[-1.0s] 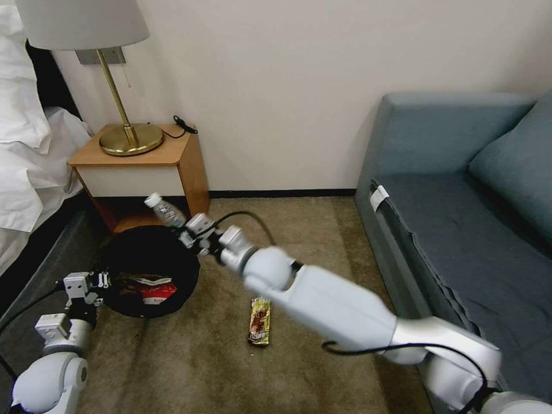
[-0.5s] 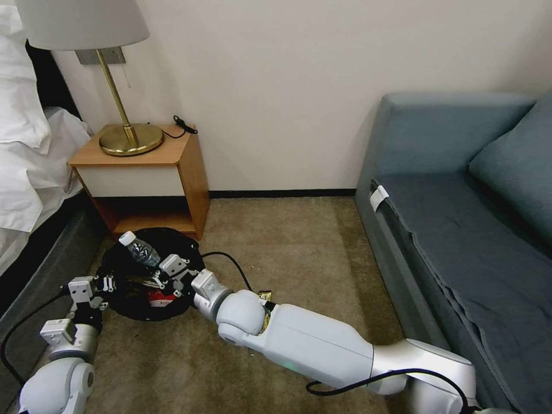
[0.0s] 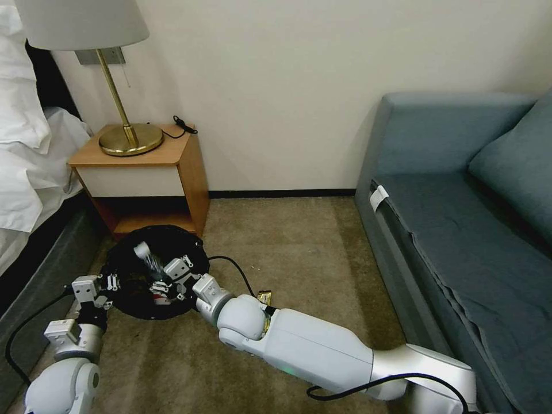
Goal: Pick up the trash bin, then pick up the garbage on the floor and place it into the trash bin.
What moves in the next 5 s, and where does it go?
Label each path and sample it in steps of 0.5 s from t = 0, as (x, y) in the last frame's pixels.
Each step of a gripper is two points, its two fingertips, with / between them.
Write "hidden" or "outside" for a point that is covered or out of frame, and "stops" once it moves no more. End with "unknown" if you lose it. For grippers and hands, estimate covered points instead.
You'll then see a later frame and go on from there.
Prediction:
trash bin with black liner: (155, 273) (144, 275) (118, 270) (114, 275) (124, 280) (131, 283) (132, 282) (130, 281) (131, 281) (134, 283) (137, 285)
clear plastic bottle with white cap: (151, 262) (142, 277) (124, 271) (122, 275) (129, 279) (136, 282) (138, 281) (136, 279) (137, 280) (140, 282) (143, 283)
yellow snack wrapper: (260, 318) (260, 318) (260, 318) (260, 318) (260, 318) (260, 318) (260, 318) (260, 318) (259, 306) (258, 285) (256, 265)
robot's left gripper: (113, 261)/(115, 261) (100, 265)/(103, 264) (67, 260)/(69, 260) (67, 267)/(69, 267) (77, 272)/(79, 272) (89, 275)/(91, 274) (87, 274)/(89, 274) (86, 272)/(88, 272) (85, 272)/(87, 272) (83, 275)/(84, 274) (94, 278)/(96, 277)
robot's right gripper: (169, 256)/(147, 275) (181, 245)/(150, 272) (235, 245)/(210, 264) (264, 266)/(241, 283) (267, 290)/(245, 309) (275, 299)/(254, 316) (275, 310)/(254, 328) (276, 316)/(255, 335) (269, 321)/(257, 331) (265, 312)/(265, 312) (269, 279)/(269, 279)

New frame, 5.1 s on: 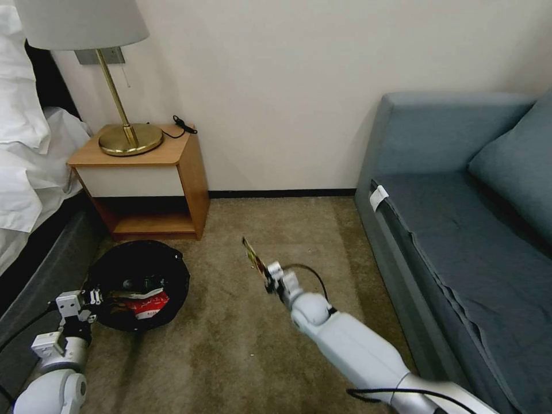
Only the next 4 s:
trash bin with black liner: (138, 285) (144, 285) (154, 286) (163, 287) (160, 288) (157, 288) (152, 292) (147, 295) (147, 295)
yellow snack wrapper: (256, 260) (195, 247) (151, 274) (154, 282) (158, 294) (162, 307) hidden hidden hidden
robot's left gripper: (95, 277)/(96, 277) (102, 275)/(104, 274) (113, 277)/(115, 277) (127, 280)/(128, 280) (124, 282)/(126, 282) (113, 295)/(115, 294) (99, 308)/(110, 298) (65, 304)/(95, 283) (79, 262)/(124, 259)
robot's right gripper: (264, 266)/(264, 266) (210, 252)/(210, 252) (162, 296)/(162, 296) (178, 287)/(171, 292) (202, 259)/(176, 274) (231, 251)/(200, 267) (236, 265)/(205, 280) (243, 265)/(212, 278) (263, 260)/(234, 267)

